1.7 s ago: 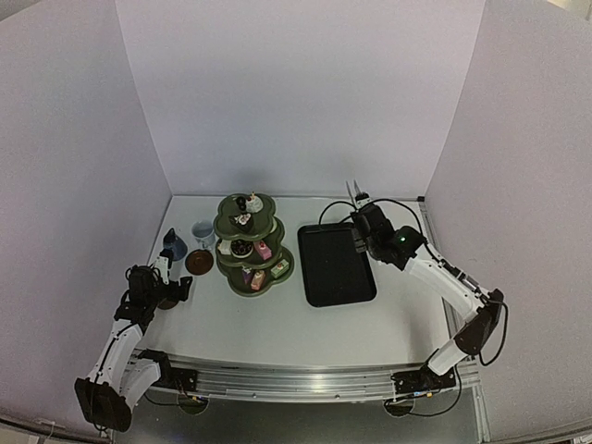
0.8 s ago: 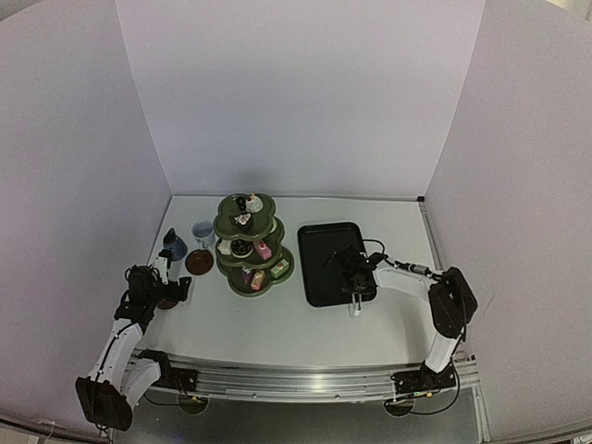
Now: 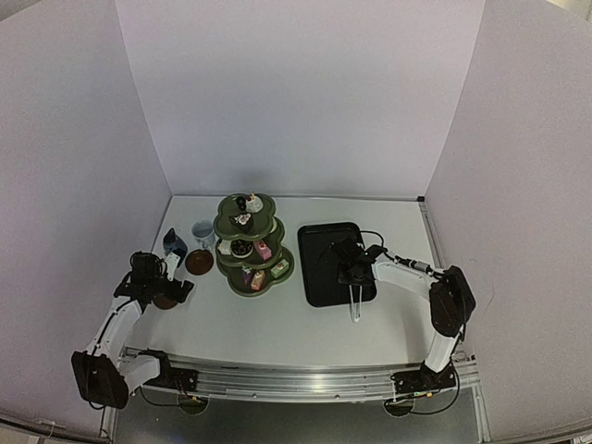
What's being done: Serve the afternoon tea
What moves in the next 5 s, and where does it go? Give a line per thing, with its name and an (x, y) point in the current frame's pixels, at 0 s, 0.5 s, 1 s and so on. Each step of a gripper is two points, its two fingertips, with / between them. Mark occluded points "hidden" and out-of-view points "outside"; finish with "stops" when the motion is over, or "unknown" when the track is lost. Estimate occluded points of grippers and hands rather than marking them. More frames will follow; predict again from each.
brown wooden coaster: (199, 262) (199, 262) (199, 262) (199, 262) (199, 266) (201, 286) (218, 320) (252, 323) (272, 325) stops
left gripper: (192, 284)/(182, 301) (200, 273)/(188, 285) (206, 267)/(197, 280) (208, 267)/(203, 282) (204, 270)/(200, 285) (201, 290)/(197, 304) (216, 324)/(211, 337) (257, 327)/(251, 339) (274, 324)/(264, 335) (218, 324)/(218, 335) (195, 321)/(199, 332)
right gripper: (343, 280)/(364, 281) (341, 269)/(361, 271) (342, 263)/(360, 266) (347, 262)/(361, 267) (350, 262)/(362, 267) (351, 262)/(363, 267) (349, 266)/(361, 272) (342, 278)/(353, 285) (324, 293)/(335, 300) (288, 315)/(297, 320) (272, 325)/(279, 329)

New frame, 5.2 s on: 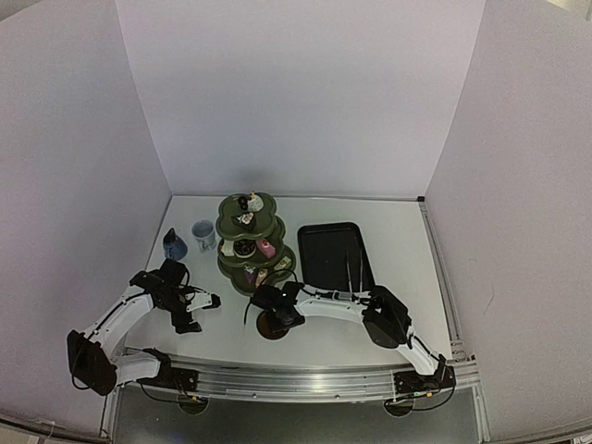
brown wooden coaster: (272, 325) (288, 329) (302, 334) stops
brown wooden coaster: hidden hidden hidden (166, 295) (167, 296) (180, 304) (222, 328) (246, 334) stops
left gripper: (196, 320)/(201, 330) (197, 319)/(201, 329) (192, 313)/(193, 323) (182, 303)/(175, 315) (179, 297)/(171, 309) (189, 304)/(181, 315) (227, 333)/(222, 343) (249, 338)/(244, 348) (252, 328)/(247, 335) (215, 279)/(214, 288) (183, 242)/(179, 253)
right gripper: (272, 325)/(278, 329) (287, 329)/(294, 332) (296, 328)/(305, 330) (292, 321)/(305, 320) (293, 319)/(307, 316) (296, 316)/(309, 313) (298, 312)/(312, 310) (302, 310)/(316, 308) (303, 310)/(317, 308) (306, 307)/(320, 306) (308, 307)/(321, 306)

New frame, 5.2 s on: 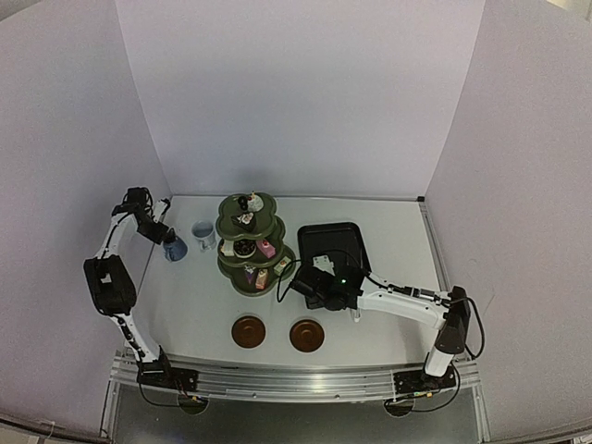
dark blue teapot: (174, 246) (174, 246) (174, 246) (174, 247) (176, 255) (204, 285) (233, 316) (245, 330) stops
left gripper: (174, 233)/(166, 244) (175, 247)/(169, 256) (174, 251)/(170, 257) (173, 255)/(170, 259) (169, 262)/(167, 266) (194, 286)/(192, 291) (221, 312)/(219, 317) (232, 323)/(230, 328) stops

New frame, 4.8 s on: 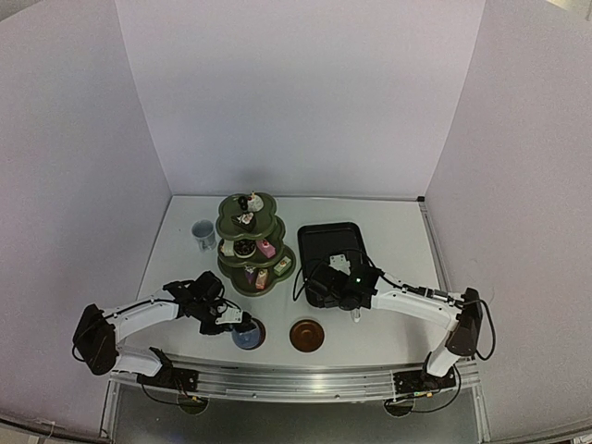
light blue cup: (204, 235) (204, 235) (204, 235) (204, 235) (204, 235) (204, 235) (204, 233) (200, 230) (184, 210) (196, 218) (266, 280)
left gripper: (231, 324)/(229, 329) (231, 324)/(229, 329) (228, 315)/(227, 332) (200, 269)/(202, 279) (203, 242)/(198, 254) (205, 243)/(200, 254) (203, 246)/(199, 250) (197, 242)/(193, 247) (181, 221)/(177, 227) (190, 229)/(186, 234) (252, 284)/(250, 289)
right gripper: (312, 302)/(325, 305) (312, 302)/(325, 305) (312, 302)/(325, 305) (312, 301)/(325, 305) (312, 296)/(325, 300) (312, 294)/(325, 299) (312, 294)/(325, 299) (315, 293)/(328, 298) (344, 281)/(352, 294) (376, 271)/(384, 286) (385, 267)/(394, 282)

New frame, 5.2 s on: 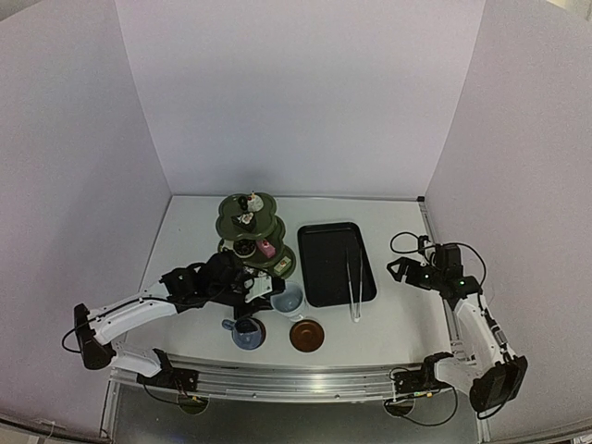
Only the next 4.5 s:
light blue cup: (289, 301) (294, 313) (299, 327) (302, 330) stops
left gripper: (273, 302)/(271, 307) (279, 313)/(277, 318) (286, 325)/(284, 330) (289, 327)/(287, 333) (290, 327)/(288, 331) (289, 312)/(289, 329) (257, 275)/(255, 295) (188, 239)/(182, 260) (170, 257)/(169, 279) (167, 277)/(167, 298)
right gripper: (388, 265)/(398, 280) (388, 266)/(398, 282) (388, 267)/(399, 284) (388, 267)/(399, 284) (389, 267)/(399, 284) (392, 266)/(400, 283) (399, 259)/(404, 277) (405, 248)/(405, 268) (403, 259)/(404, 280) (401, 275)/(402, 297)

